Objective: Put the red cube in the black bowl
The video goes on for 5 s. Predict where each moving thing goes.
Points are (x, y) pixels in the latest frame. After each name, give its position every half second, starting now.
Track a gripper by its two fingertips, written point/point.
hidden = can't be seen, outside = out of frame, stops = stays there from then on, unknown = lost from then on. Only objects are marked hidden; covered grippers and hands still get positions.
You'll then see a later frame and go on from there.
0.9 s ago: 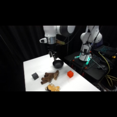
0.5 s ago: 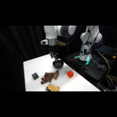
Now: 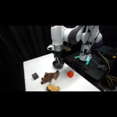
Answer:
red cube: (70, 74) (70, 74) (70, 74) (70, 74) (70, 74) (70, 74) (69, 71) (63, 64) (60, 60) (59, 61) (59, 64)
gripper: (57, 62)/(62, 66) (62, 66)/(67, 71) (65, 70)/(70, 75) (68, 71)/(73, 76) (70, 73)/(74, 77) (70, 74)/(73, 77) (68, 70)/(70, 73) (63, 63)/(64, 66) (60, 59)/(61, 61) (59, 60)/(60, 62) (58, 59)/(59, 63)

